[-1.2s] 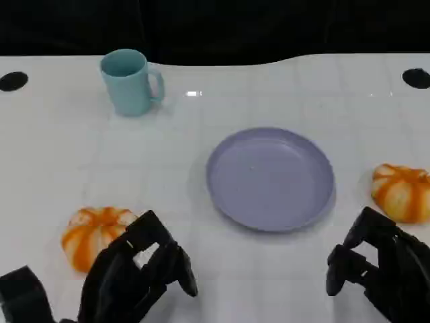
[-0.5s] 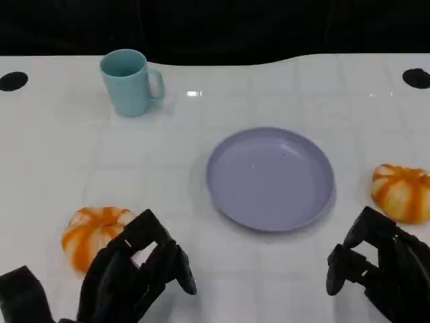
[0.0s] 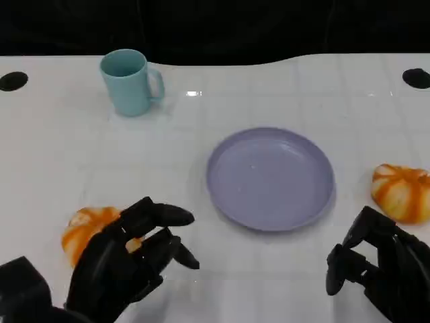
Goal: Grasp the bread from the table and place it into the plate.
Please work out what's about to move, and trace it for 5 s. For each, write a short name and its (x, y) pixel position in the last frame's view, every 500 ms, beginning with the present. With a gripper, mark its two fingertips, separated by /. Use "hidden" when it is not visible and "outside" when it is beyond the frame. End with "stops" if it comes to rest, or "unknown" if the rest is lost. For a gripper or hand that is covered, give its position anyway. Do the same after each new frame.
orange-striped bread bun: (103, 240) (103, 240) (103, 240) (103, 240) (103, 240) (103, 240) (106, 234) (111, 227) (120, 215) (139, 203) (172, 173)
left robot hand: (198, 267)/(193, 219) (182, 257)/(186, 196) (146, 264)/(161, 195) (128, 279)/(151, 198) (122, 278)/(143, 200) (118, 266)/(135, 203) (118, 253)/(134, 204) (122, 249)/(130, 210) (132, 232)/(137, 195) (156, 216)/(157, 176) (188, 187)/(190, 145)

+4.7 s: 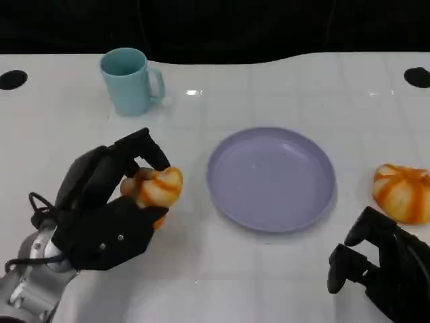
orange-striped bread bun: (148, 198) (188, 161) (225, 151) (245, 158) (255, 164) (262, 182) (265, 192) stops
left robot hand: (167, 210)/(166, 168) (203, 177)/(206, 135) (238, 168)/(246, 130) (258, 171)/(266, 138) (265, 175)/(281, 138) (267, 180)/(288, 124) (258, 172)/(277, 108) (232, 175)/(254, 115) (216, 208)/(217, 165) (203, 249)/(193, 216) (197, 279)/(185, 248)

